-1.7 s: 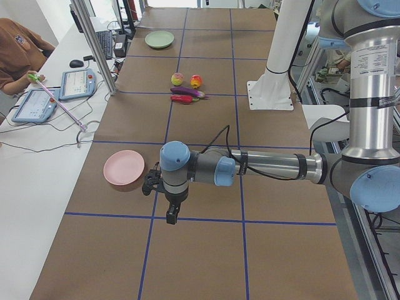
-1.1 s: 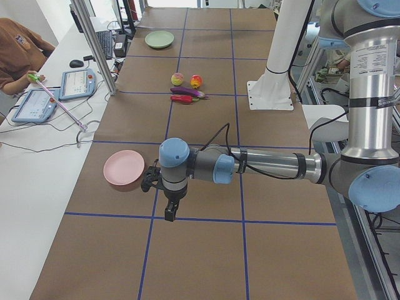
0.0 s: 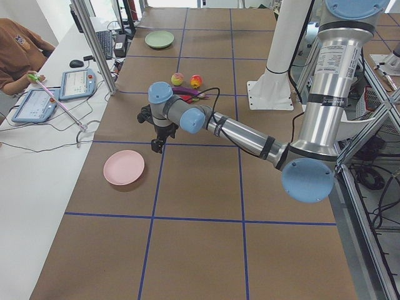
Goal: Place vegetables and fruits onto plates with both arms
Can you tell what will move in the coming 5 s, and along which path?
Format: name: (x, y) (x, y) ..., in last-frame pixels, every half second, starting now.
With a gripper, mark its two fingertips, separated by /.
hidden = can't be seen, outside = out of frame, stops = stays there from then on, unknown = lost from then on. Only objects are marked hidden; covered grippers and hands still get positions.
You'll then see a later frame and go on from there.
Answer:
red chili pepper: (183, 99) (183, 99) (183, 99) (183, 99) (183, 99) (178, 97) (173, 96) (167, 94) (154, 102) (139, 111) (126, 134)
robot's left gripper: (160, 153)/(172, 139) (169, 120)/(177, 108) (174, 105)/(178, 94) (175, 101)/(178, 91) (174, 103)/(177, 95) (177, 105)/(179, 97) (176, 99)/(177, 96) (165, 97)/(165, 94) (150, 100)/(150, 97) (133, 114)/(135, 111) (116, 137)/(118, 134)
robot's right gripper: (205, 6)/(204, 2) (203, 7)/(202, 3) (202, 7)/(201, 3) (200, 9)/(199, 5) (200, 9)/(198, 5) (200, 9)/(198, 5) (199, 9)/(197, 5) (193, 9)/(192, 5) (183, 18)/(183, 13) (178, 33)/(179, 28) (174, 51)/(176, 45)

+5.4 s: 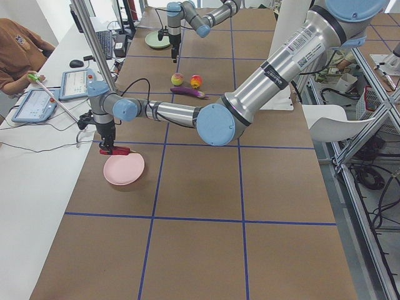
red chili pepper: (116, 151) (118, 159) (120, 167) (121, 174) stops
yellow-pink peach: (177, 79) (177, 79) (177, 79) (177, 79) (177, 79) (177, 79) (177, 79) (174, 76) (171, 72) (168, 68) (165, 54)
robot's left gripper: (110, 153)/(112, 150) (114, 164)/(116, 162) (111, 175)/(119, 168) (109, 177)/(119, 168) (108, 173)/(117, 163) (110, 168)/(119, 157) (110, 167)/(119, 156) (110, 166)/(119, 155) (113, 151)/(121, 140) (136, 123)/(141, 112) (167, 97)/(168, 85)
robot's right gripper: (175, 63)/(177, 56) (179, 70)/(181, 62) (178, 73)/(180, 65) (174, 76)/(176, 68) (172, 79)/(175, 71) (174, 81)/(175, 73) (176, 83)/(177, 75) (176, 84)/(178, 76) (173, 82)/(176, 75) (166, 71)/(169, 65) (161, 55)/(164, 50)

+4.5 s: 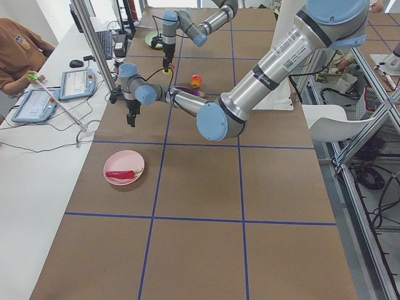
purple eggplant: (188, 92) (188, 92) (188, 92) (188, 92) (188, 92) (188, 91) (187, 89) (177, 86) (163, 87) (149, 104) (135, 121)
yellow-pink peach: (168, 69) (166, 55) (163, 41) (162, 31) (161, 27) (161, 26) (162, 26) (163, 30) (165, 35) (165, 37) (166, 39)
robot's left gripper: (134, 126)/(139, 114) (165, 98)/(166, 87) (183, 90)/(182, 79) (185, 91)/(185, 81) (181, 94)/(181, 84) (182, 95)/(182, 87) (182, 92)/(182, 88) (170, 87)/(170, 83) (157, 85)/(158, 81) (147, 98)/(150, 93) (131, 117)/(134, 112)
robot's right gripper: (166, 72)/(170, 66) (161, 57)/(164, 52) (161, 41)/(162, 36) (162, 34)/(162, 29) (161, 30)/(161, 25) (161, 28)/(161, 23) (162, 29)/(162, 24) (163, 33)/(162, 27) (165, 39)/(164, 33) (165, 40)/(163, 34) (161, 39)/(160, 32)

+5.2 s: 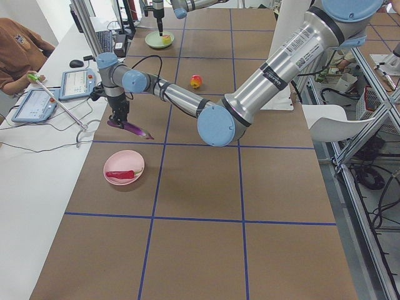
purple eggplant: (130, 128) (128, 138) (126, 148) (124, 158) stops
red-yellow pomegranate: (196, 81) (196, 81) (196, 81) (196, 81) (196, 81) (196, 81) (196, 81) (196, 81) (193, 78) (185, 65) (172, 44)
robot's left gripper: (123, 127)/(127, 122) (114, 146)/(117, 141) (114, 154)/(118, 150) (113, 156)/(119, 149) (109, 146)/(118, 137) (111, 138)/(119, 128) (112, 130)/(120, 120) (113, 130)/(121, 119) (113, 128)/(121, 118) (113, 127)/(121, 116) (127, 130)/(135, 118)
robot's right gripper: (161, 37)/(160, 31) (168, 35)/(169, 30) (177, 42)/(179, 37) (186, 55)/(188, 50) (190, 70)/(192, 63) (188, 79)/(191, 71) (191, 84)/(193, 76) (193, 86)/(195, 77) (192, 85)/(193, 78) (181, 70)/(183, 64) (167, 47)/(168, 41)

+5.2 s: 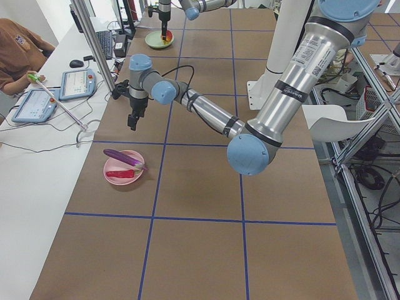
red-yellow pomegranate: (167, 36) (162, 33) (158, 31) (155, 31) (154, 35) stops
robot's left gripper: (133, 130)/(141, 118) (143, 135)/(151, 123) (147, 144)/(154, 131) (147, 145)/(154, 132) (147, 146)/(155, 133) (147, 147)/(155, 134) (150, 157)/(159, 144) (157, 171)/(167, 157) (163, 195)/(173, 177) (167, 223)/(177, 201) (162, 225)/(172, 204)
robot's right gripper: (164, 41)/(165, 34) (157, 33)/(157, 27) (155, 33)/(154, 26) (154, 35)/(153, 28) (152, 34)/(152, 26) (157, 18)/(158, 10) (175, 6)/(176, 0) (189, 3)/outside (195, 4)/(196, 1) (198, 3)/(200, 0) (201, 3)/outside

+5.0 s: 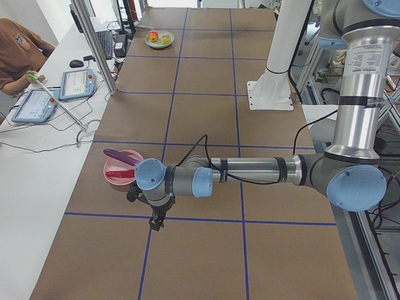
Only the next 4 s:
robot's left gripper: (161, 225)/(172, 204) (152, 221)/(163, 200) (156, 217)/(165, 195) (168, 215)/(177, 193) (172, 215)/(179, 193) stops

